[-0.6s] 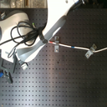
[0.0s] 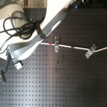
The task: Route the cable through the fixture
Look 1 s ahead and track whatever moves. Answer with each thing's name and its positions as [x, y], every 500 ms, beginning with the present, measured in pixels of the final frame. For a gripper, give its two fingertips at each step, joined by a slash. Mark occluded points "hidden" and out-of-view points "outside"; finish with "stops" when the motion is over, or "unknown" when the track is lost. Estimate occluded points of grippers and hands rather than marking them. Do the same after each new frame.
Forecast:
white cable with colored markers: [68, 47] [69, 46] [69, 45]
robot gripper: [24, 42]/[25, 40] [27, 45]/[27, 43] [27, 45]/[27, 43]

